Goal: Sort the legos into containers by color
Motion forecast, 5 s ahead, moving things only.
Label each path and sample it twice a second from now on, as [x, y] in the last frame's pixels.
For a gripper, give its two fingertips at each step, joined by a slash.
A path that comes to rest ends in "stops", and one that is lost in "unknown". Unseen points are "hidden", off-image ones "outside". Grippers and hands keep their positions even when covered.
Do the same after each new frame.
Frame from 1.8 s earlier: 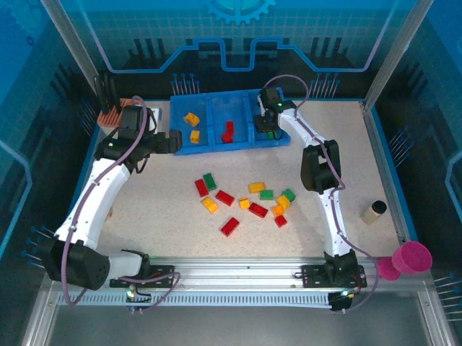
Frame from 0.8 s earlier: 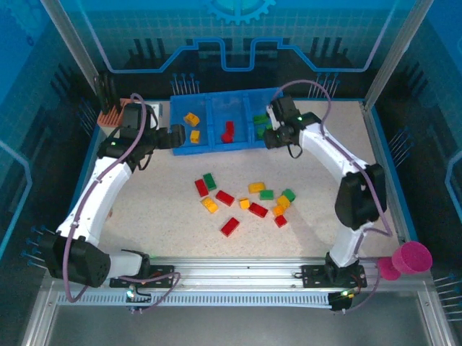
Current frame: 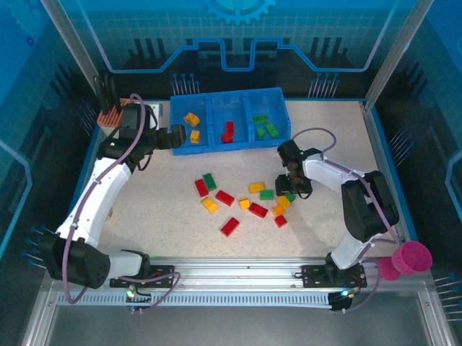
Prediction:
green lego brick: [288, 195] [289, 197] [282, 171] [275, 145] [269, 125] stops
green lego brick: [266, 195] [266, 195] [266, 195] [266, 195] [266, 195] [266, 195] [266, 195] [266, 195] [268, 193] [274, 181] hidden
robot's right gripper: [283, 193]/[299, 192] [284, 196]/[293, 195] [279, 160]/[287, 159] [264, 125]/[271, 124] [265, 128]/[273, 127] [266, 131]/[277, 128] [263, 167]/[280, 163] [258, 196]/[278, 194] [259, 197]/[274, 195] [269, 191]/[280, 189] [268, 138]/[278, 137]

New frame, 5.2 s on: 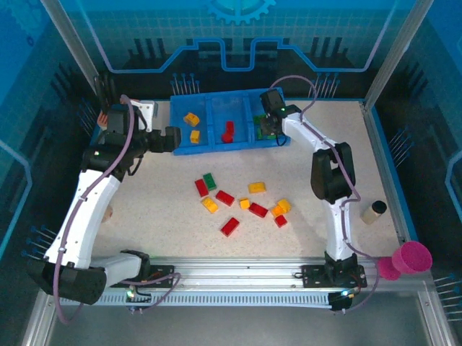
robot's left gripper: [146, 131]/[175, 133] [148, 129]/[176, 131] [149, 116]/[178, 118] [149, 113]/[178, 115] [144, 119]/[173, 121] [139, 129]/[169, 132] [141, 142]/[170, 144] [143, 145]/[171, 147] [143, 145]/[172, 147] [152, 151]/[179, 150] [177, 204]/[200, 194]
robot's right gripper: [267, 129]/[277, 128] [259, 118]/[269, 116] [261, 116]/[273, 114] [263, 112]/[271, 111] [253, 115]/[261, 113] [211, 160]/[221, 156] [208, 179]/[219, 174] [206, 182]/[217, 178] [221, 180]/[226, 178] [268, 129]/[274, 128] [266, 110]/[272, 109]

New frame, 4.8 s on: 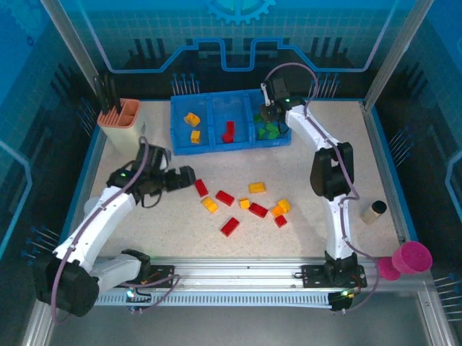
yellow lego brick: [209, 205] [209, 205] [209, 205] [208, 206] [205, 208] [197, 162] [192, 124] [193, 123] [192, 134] stops
robot's left gripper: [167, 185]/[191, 178] [190, 210]/[211, 198] [196, 211]/[212, 198] [199, 211]/[212, 200] [200, 211]/[205, 207] [194, 158]/[199, 153] [185, 117]/[191, 113] [187, 122]/[194, 119] [183, 121]/[198, 115] [174, 90]/[191, 82] [162, 125]/[183, 122]
robot's right gripper: [266, 114]/[271, 113] [266, 113]/[272, 112] [259, 114]/[270, 111] [260, 104]/[269, 102] [260, 101]/[270, 98] [270, 124]/[282, 122] [267, 193]/[280, 190] [277, 222]/[292, 219] [274, 221]/[288, 217] [277, 222]/[283, 220] [263, 186]/[270, 183]

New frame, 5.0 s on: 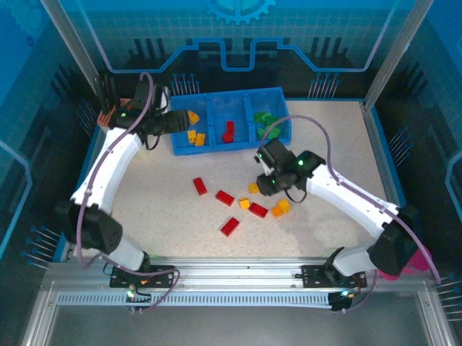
robot's left gripper: [162, 124]/[183, 121] [170, 168]/[191, 171] [204, 205]/[222, 216] [217, 220]/[234, 233] [202, 218]/[222, 228] [205, 221]/[223, 231] [224, 224]/[241, 235] [230, 229]/[237, 234] [235, 192]/[241, 196] [235, 124]/[242, 126] [226, 118]/[232, 120]
robot's right gripper: [263, 187]/[271, 184] [241, 139]/[247, 135] [225, 127]/[230, 123] [226, 130]/[231, 126] [224, 126]/[229, 123] [224, 127]/[232, 121] [223, 124]/[235, 115] [230, 114]/[246, 102] [272, 138]/[294, 129] [271, 185]/[291, 182] [261, 206]/[280, 200]

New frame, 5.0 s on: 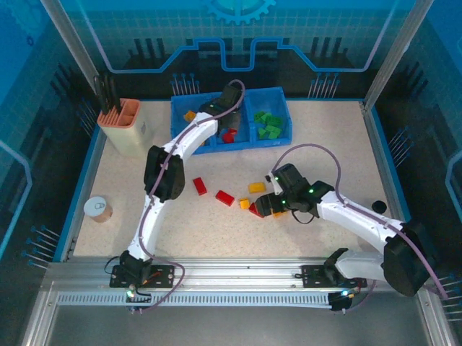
red lego brick: [258, 210] hidden [258, 210] [258, 213] hidden hidden hidden hidden [231, 125] stops
red lego brick: [224, 197] [224, 197] [224, 197] [224, 197] [224, 197] [224, 197] [224, 197] [224, 197] [224, 197] [223, 200] [222, 182]
robot's left gripper: [225, 118]/[232, 120] [222, 120]/[230, 121] [221, 117]/[236, 121] [214, 93]/[231, 97] [175, 123]/[195, 126] [172, 161]/[192, 159] [198, 190]/[216, 183] [208, 203]/[225, 195] [216, 203]/[232, 193] [217, 204]/[227, 198] [220, 198]/[227, 195]
robot's right gripper: [261, 206]/[280, 200] [255, 214]/[273, 204] [248, 209]/[262, 199] [251, 216]/[259, 210] [250, 196]/[256, 191] [233, 128]/[239, 124] [226, 127]/[231, 124] [221, 129]/[231, 123] [224, 124]/[236, 116] [237, 114]/[251, 105] [267, 130]/[283, 124]

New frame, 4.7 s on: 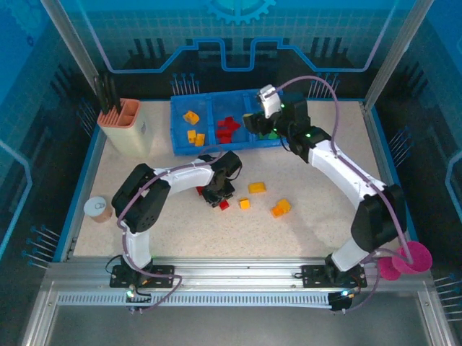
red lego brick: [222, 202] [223, 169] [223, 137] [225, 127] [226, 129] [227, 125] [228, 123] [228, 122] hidden hidden hidden
robot's left gripper: [218, 204]/[224, 201] [228, 164]/[235, 161] [218, 122]/[225, 121] [220, 124]/[227, 123] [220, 126]/[230, 124] [218, 124]/[231, 121] [212, 107]/[228, 105] [168, 116]/[189, 113] [152, 172]/[172, 166] [161, 197]/[178, 189] [165, 199]/[181, 190]
robot's right gripper: [246, 116]/[262, 107] [271, 142]/[288, 137] [280, 181]/[297, 182] [278, 202]/[296, 203] [278, 205]/[293, 206] [279, 203]/[286, 203] [279, 192]/[286, 192] [233, 143]/[240, 141] [194, 126]/[199, 122] [187, 137]/[190, 132] [188, 140]/[191, 131]

